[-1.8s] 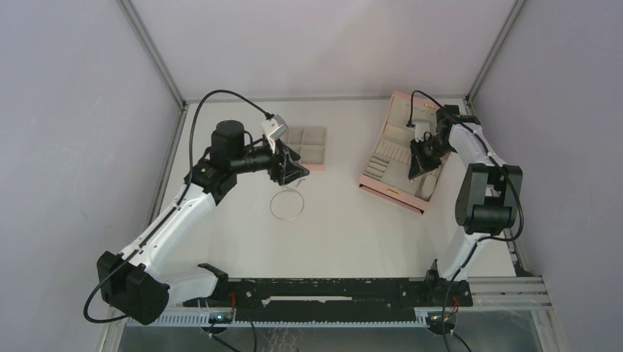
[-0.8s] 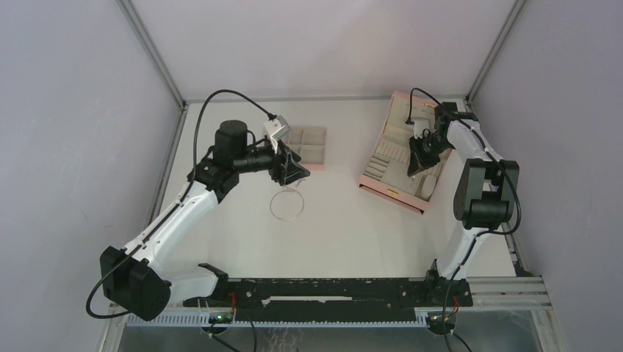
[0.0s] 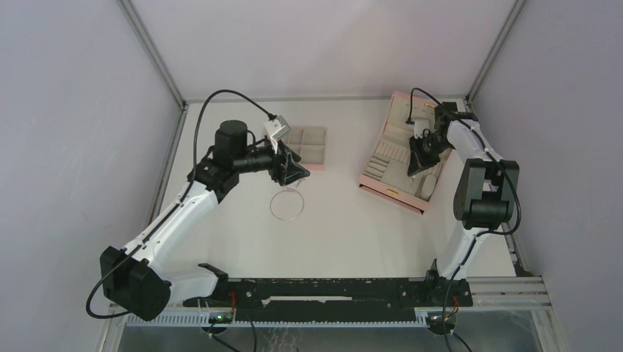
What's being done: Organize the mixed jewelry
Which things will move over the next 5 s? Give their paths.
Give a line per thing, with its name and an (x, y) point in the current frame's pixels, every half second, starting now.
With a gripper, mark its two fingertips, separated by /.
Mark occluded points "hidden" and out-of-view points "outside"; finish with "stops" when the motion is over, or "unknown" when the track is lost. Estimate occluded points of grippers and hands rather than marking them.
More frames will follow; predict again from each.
robot's left gripper: (302, 159)/(310, 172) (302, 159)/(310, 172) (302, 159)/(310, 172) (302, 159)/(310, 172) (302, 159)/(310, 172) (302, 159)/(309, 172) (301, 159)/(309, 172) (301, 159)/(309, 172) (301, 159)/(309, 172) (294, 154)/(305, 166) (286, 167)/(302, 175)
robot's right gripper: (410, 173)/(410, 173) (411, 170)/(411, 170) (411, 170)/(411, 170) (412, 169)/(412, 169) (411, 170)/(411, 170) (409, 172)/(409, 172) (408, 172)/(408, 172) (405, 172)/(409, 171) (405, 168)/(416, 166) (398, 165)/(398, 165) (395, 154)/(401, 152)

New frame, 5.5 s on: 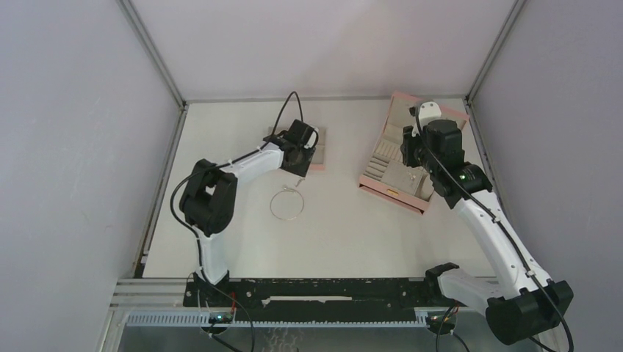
robot's left gripper: (295, 171)/(303, 174) (297, 180)/(304, 183) (303, 183)/(303, 183) (308, 184)/(308, 184) (304, 175)/(311, 177) (303, 179)/(310, 180) (306, 181)/(308, 181) (310, 181)/(310, 181) (309, 173)/(313, 174) (304, 184)/(310, 186) (304, 188)/(307, 190)
robot's right gripper: (402, 147)/(408, 146) (402, 147)/(408, 145) (401, 147)/(407, 146) (405, 146)/(409, 145) (396, 158)/(401, 158) stops

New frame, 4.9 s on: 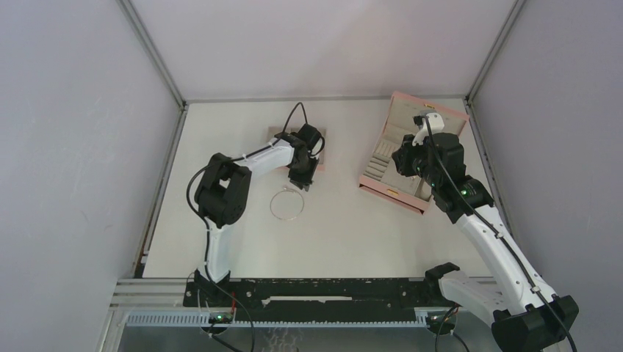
small silver earring: (308, 185) (308, 185) hidden hidden (312, 161) (319, 155) (327, 146) stops
robot's left gripper: (304, 189)/(308, 190) (304, 188)/(306, 189) (304, 185)/(307, 186) (306, 186)/(306, 186) (311, 173)/(311, 173) (319, 151)/(319, 151) (326, 144)/(326, 144) stops
robot's right gripper: (394, 154)/(397, 154) (393, 155)/(397, 154) (393, 155)/(397, 154) (392, 155)/(396, 154) (383, 156)/(387, 156) (341, 161)/(345, 168) (330, 148)/(332, 156) (334, 139)/(334, 147) (332, 139)/(332, 146) stops

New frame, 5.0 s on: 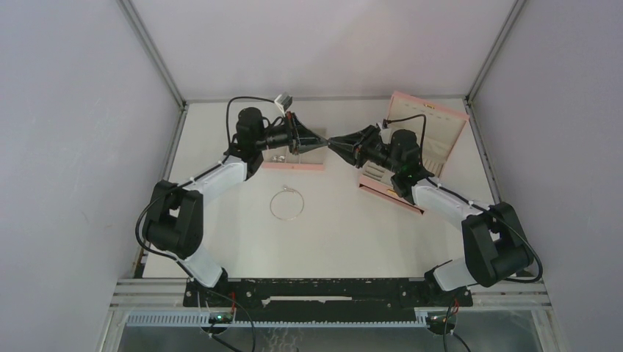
small silver earring: (328, 143) (329, 142) (330, 144) (325, 157) (324, 174) (325, 183) (325, 181) (325, 180) (326, 181) (328, 182) (358, 178)
robot's left gripper: (328, 142)/(328, 142) (329, 141)/(329, 141) (329, 142)/(329, 142) (325, 152)/(325, 152) (326, 172)/(326, 172) (324, 179)/(324, 179) (325, 174)/(325, 174) (326, 174)/(326, 174) (325, 173)/(325, 173) (323, 175)/(325, 170) (309, 162)/(313, 156)
robot's right gripper: (331, 139)/(330, 143) (332, 137)/(332, 141) (336, 138)/(337, 144) (354, 164)/(358, 160) (342, 183)/(345, 174) (329, 182)/(332, 173) (323, 182)/(327, 172) (324, 177)/(326, 174) (325, 175)/(325, 175) (326, 177)/(326, 177) (362, 166)/(362, 166)

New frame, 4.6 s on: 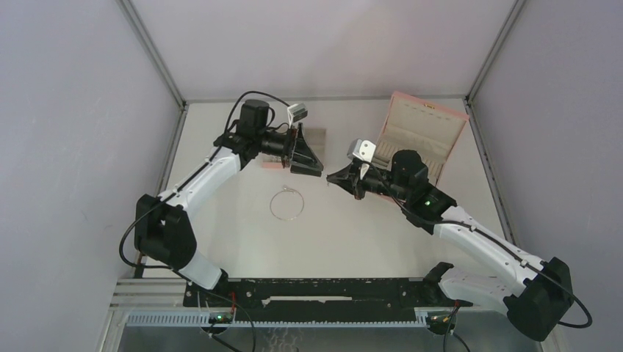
small silver earring: (328, 183) (370, 177) (411, 170) (409, 177) (410, 180) (410, 182) stops
robot's left gripper: (321, 173)/(323, 168) (306, 160)/(312, 154) (290, 158)/(303, 155) (287, 160)/(300, 158) stops
robot's right gripper: (328, 177)/(328, 177) (376, 160)/(376, 160) (405, 162)/(405, 162) (408, 173)/(408, 173) (410, 175)/(410, 175) (409, 178)/(409, 178) (409, 179)/(409, 179) (408, 176)/(408, 176) (407, 178)/(407, 178) stops

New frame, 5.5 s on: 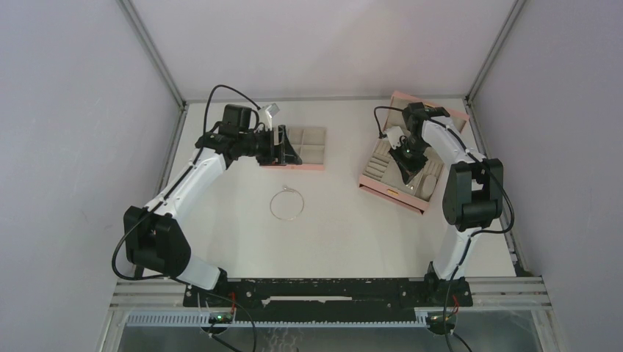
thin silver bangle: (286, 204) (286, 204) (286, 204) (286, 204) (286, 204) (286, 204) (286, 204) (286, 205) (285, 210) (282, 221) (282, 223)
robot's left gripper: (288, 163)/(301, 162) (288, 163)/(301, 162) (288, 165)/(301, 163) (287, 165)/(301, 164) (277, 168)/(294, 168) (267, 189)/(284, 190) (277, 183)/(289, 185) (282, 182)/(289, 183) (278, 190)/(282, 191) (260, 204)/(269, 205) (267, 212)/(276, 215)
robot's right gripper: (407, 182)/(407, 182) (407, 182)/(407, 182) (406, 182)/(407, 181) (403, 177)/(409, 173) (400, 150)/(410, 144) (376, 157)/(389, 153) (380, 153)/(394, 151) (383, 152)/(397, 150) (382, 153)/(396, 151) (383, 160)/(396, 159) (381, 165)/(394, 163)

